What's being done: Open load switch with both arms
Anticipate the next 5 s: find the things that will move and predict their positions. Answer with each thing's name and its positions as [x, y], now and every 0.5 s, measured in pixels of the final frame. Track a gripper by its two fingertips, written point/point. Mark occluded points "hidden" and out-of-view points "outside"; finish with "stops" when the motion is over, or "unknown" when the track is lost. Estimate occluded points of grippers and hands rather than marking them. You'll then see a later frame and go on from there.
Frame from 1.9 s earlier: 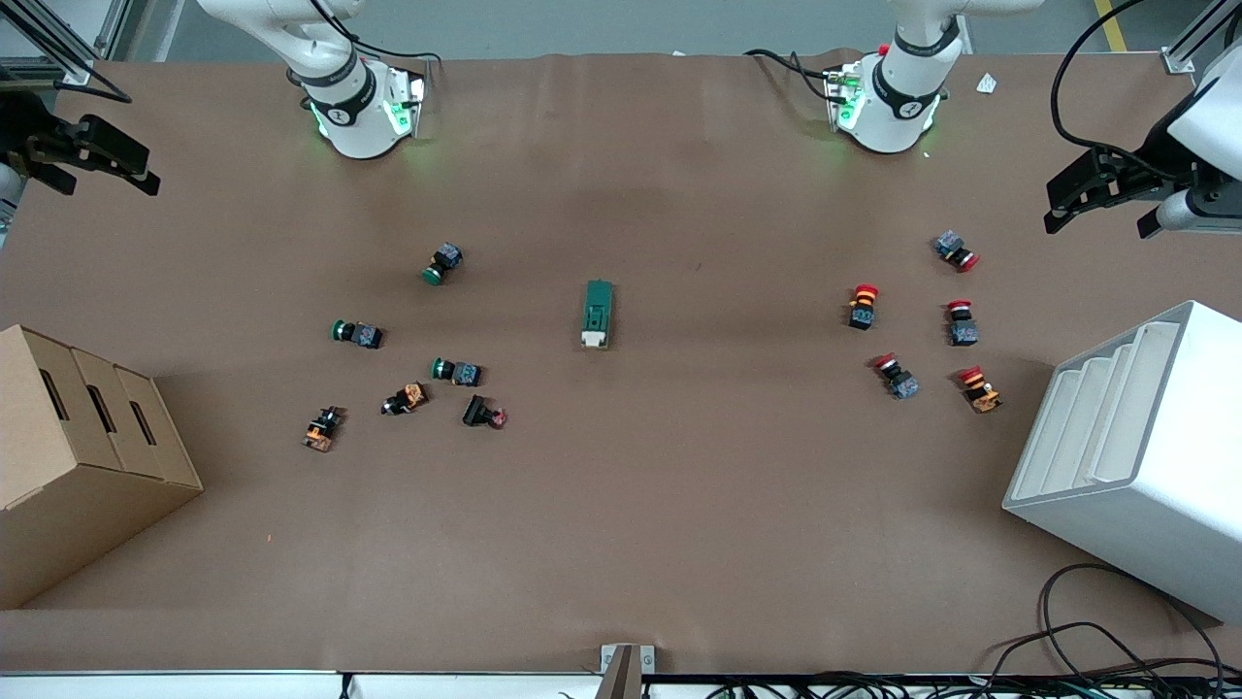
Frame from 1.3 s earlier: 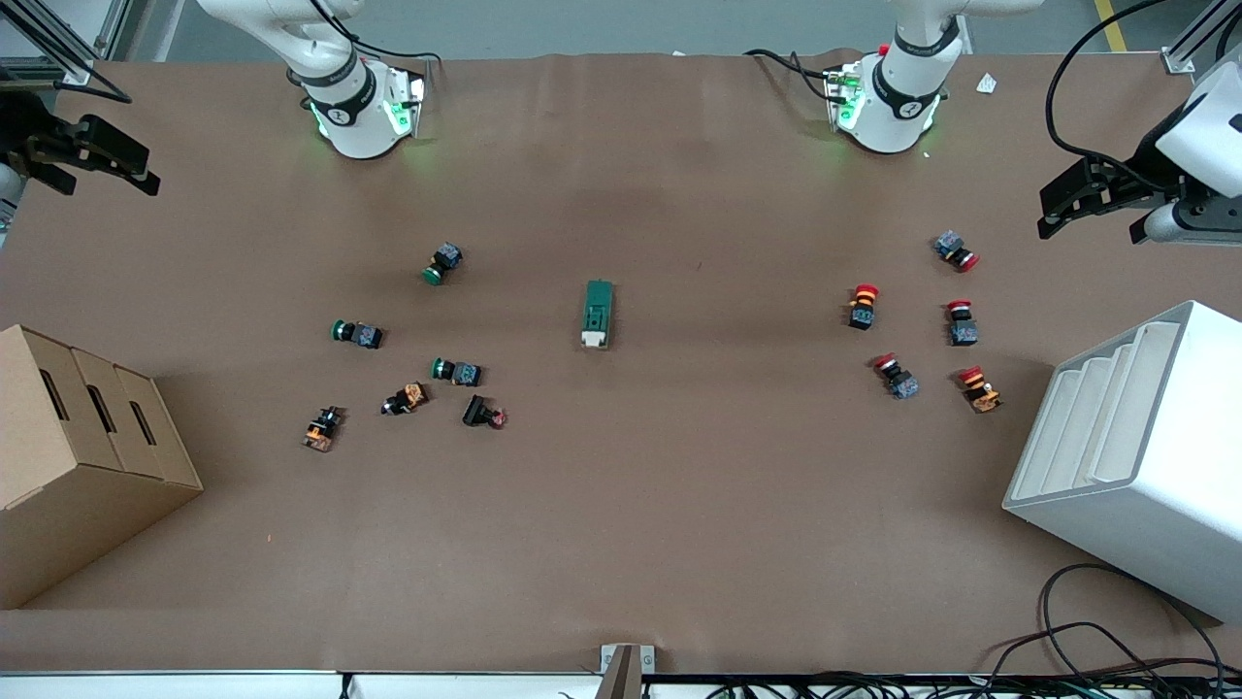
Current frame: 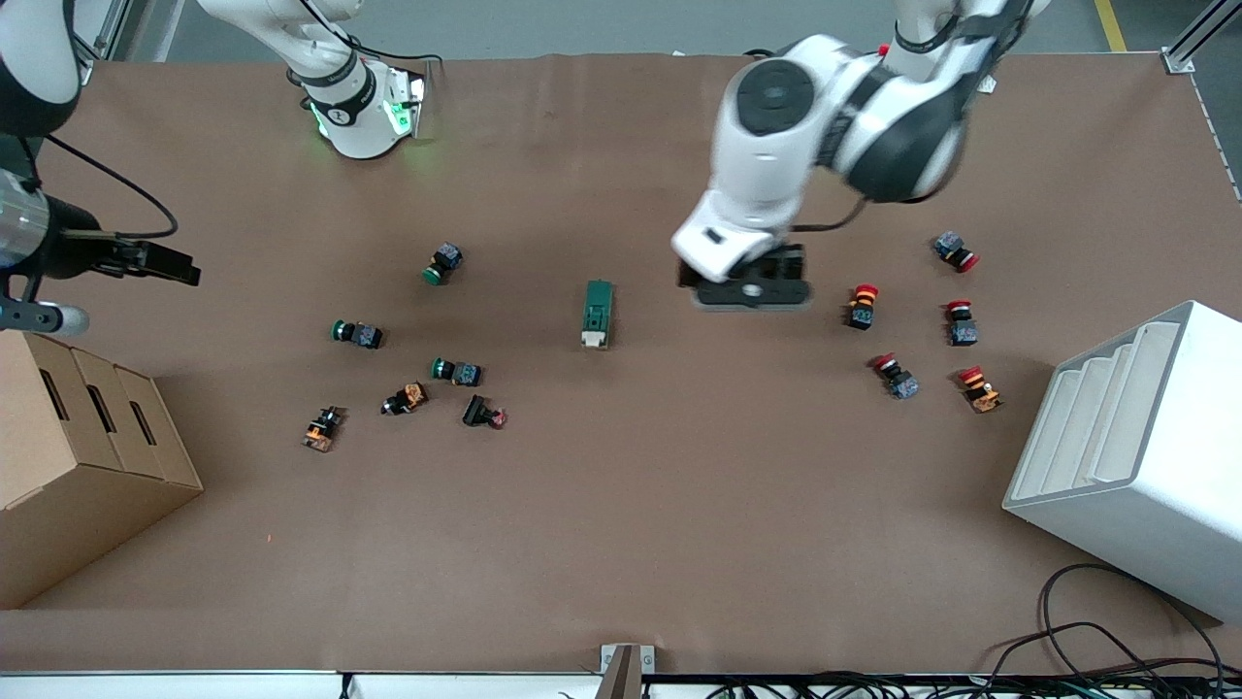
robot's left gripper: [701, 295]/[767, 295] [615, 277]/[671, 271] [585, 277]/[635, 265] [571, 282]/[619, 273] [566, 293]/[614, 292] [574, 297]/[620, 300] stops
robot's right gripper: [125, 270]/[195, 277] [289, 287]/[342, 324] [451, 324]/[480, 374] [529, 331]/[545, 382] [560, 323]/[572, 373] [578, 309]/[588, 357] [581, 296]/[592, 344] [582, 279]/[594, 328] [578, 267]/[591, 316] [578, 261]/[591, 309] [581, 252]/[594, 300]

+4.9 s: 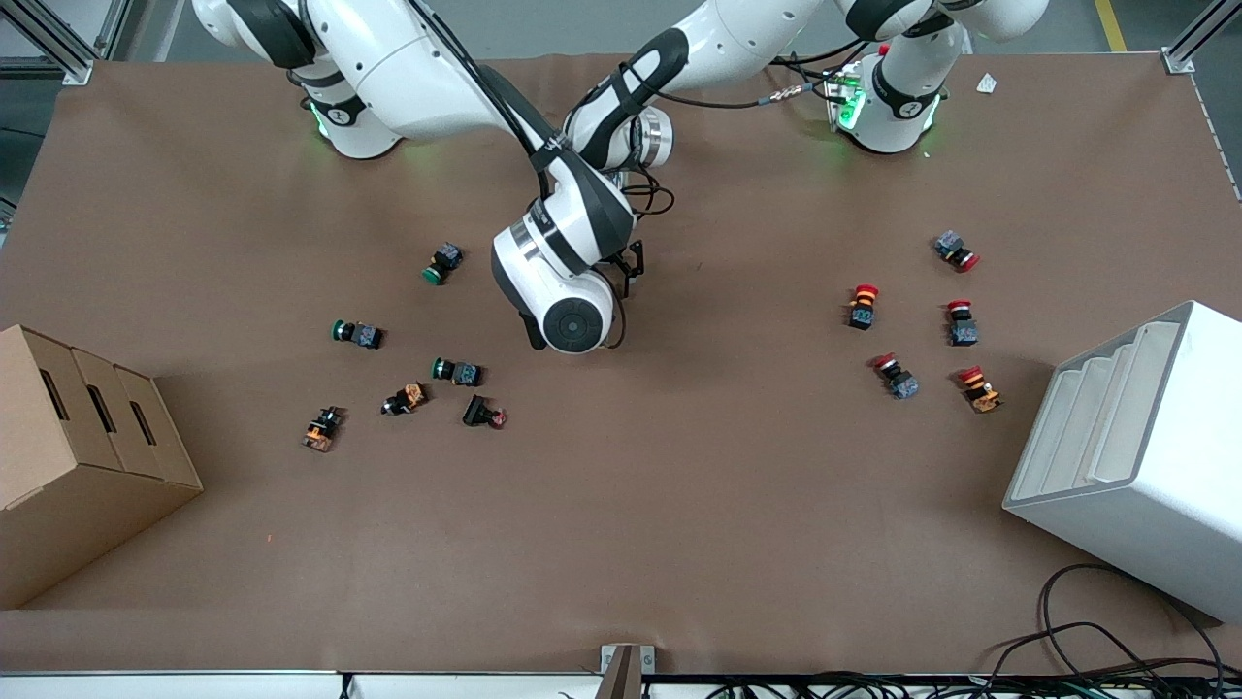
robot's right gripper: [580, 253]/[594, 301] [582, 249]/[595, 297] [583, 249]/[596, 297] [583, 249]/[597, 296] [587, 247]/[601, 294] [562, 271]/[582, 320] [412, 327]/[460, 365] [199, 361]/[269, 367] [93, 333]/[168, 334] [55, 303]/[135, 304] [61, 297]/[142, 297]

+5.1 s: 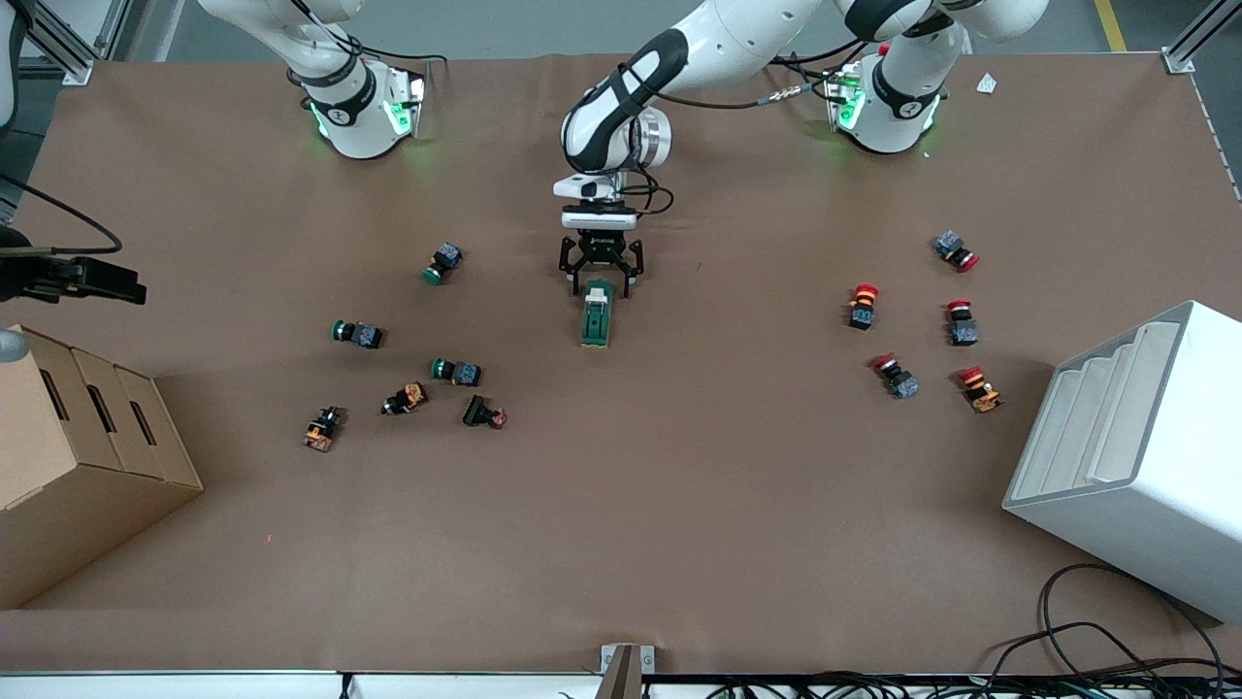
robot's left gripper: [578, 295]/[624, 297] [578, 295]/[625, 296] [581, 289]/[627, 286] [575, 283]/[623, 279] [584, 269]/[636, 258] [636, 313]/[697, 297] [827, 373]/[900, 352] [1003, 376]/[1078, 353] [1127, 312]/[1210, 300] [1112, 252]/[1193, 245] [1079, 234]/[1161, 232]
robot's right gripper: [60, 295]/[140, 296] [47, 251]/[130, 253] [42, 199]/[125, 201] stops

